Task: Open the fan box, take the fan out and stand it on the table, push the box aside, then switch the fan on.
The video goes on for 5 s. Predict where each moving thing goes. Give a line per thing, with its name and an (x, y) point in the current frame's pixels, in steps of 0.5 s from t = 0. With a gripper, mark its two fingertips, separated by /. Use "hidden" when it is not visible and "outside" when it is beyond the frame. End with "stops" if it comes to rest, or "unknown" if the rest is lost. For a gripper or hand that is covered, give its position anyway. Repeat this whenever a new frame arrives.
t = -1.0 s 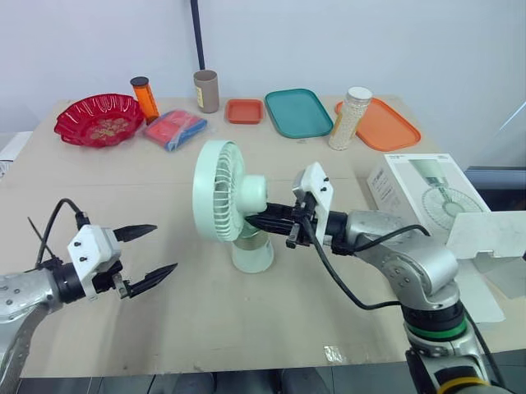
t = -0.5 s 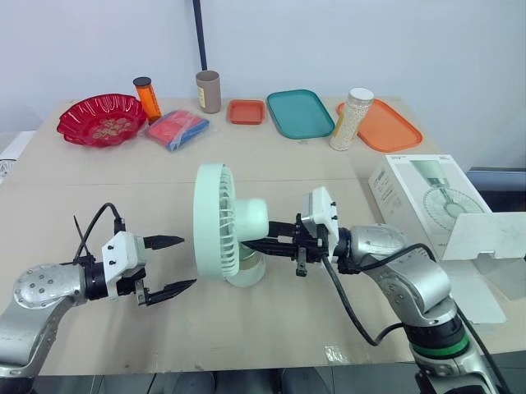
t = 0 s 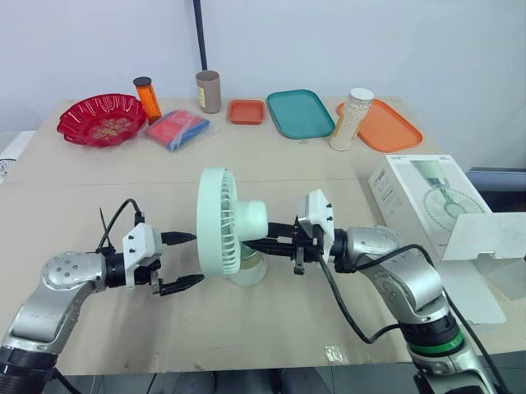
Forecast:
mint green desk fan: (232, 227) (234, 226) (236, 226) (234, 226) (232, 226) (230, 226) (230, 226) (229, 225) (226, 223) (231, 216) (249, 201)
left gripper: (197, 237)/(205, 276) (204, 251)/(206, 262) (220, 251)/(220, 255) (227, 252)/(227, 256) (228, 253)/(228, 257) (229, 254)/(229, 258) (227, 252)/(227, 256) (214, 248)/(214, 252) (185, 256)/(185, 260) (171, 262)/(172, 265) (180, 265)/(181, 268)
right gripper: (246, 228)/(242, 242) (247, 227)/(243, 241) (249, 227)/(245, 241) (248, 227)/(244, 241) (246, 227)/(242, 241) (245, 227)/(241, 240) (245, 226)/(241, 240) (244, 225)/(240, 239) (242, 224)/(238, 237) (248, 218)/(243, 231) (263, 204)/(258, 216)

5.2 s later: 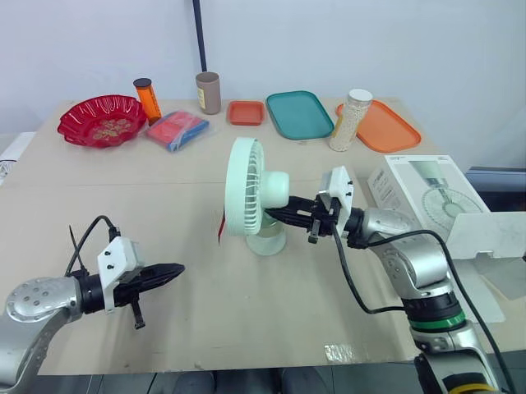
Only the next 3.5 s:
left gripper: (184, 266)/(184, 269) (189, 268)/(189, 271) (192, 266)/(192, 270) (195, 265)/(195, 268) (194, 256)/(197, 266) (189, 243)/(202, 267) (184, 245)/(202, 279) (179, 251)/(197, 286)
right gripper: (270, 199)/(265, 210) (268, 200)/(263, 211) (269, 201)/(262, 216) (271, 198)/(261, 225) (289, 204)/(275, 240) (323, 219)/(301, 252) (345, 232)/(315, 264) (358, 249)/(325, 281)

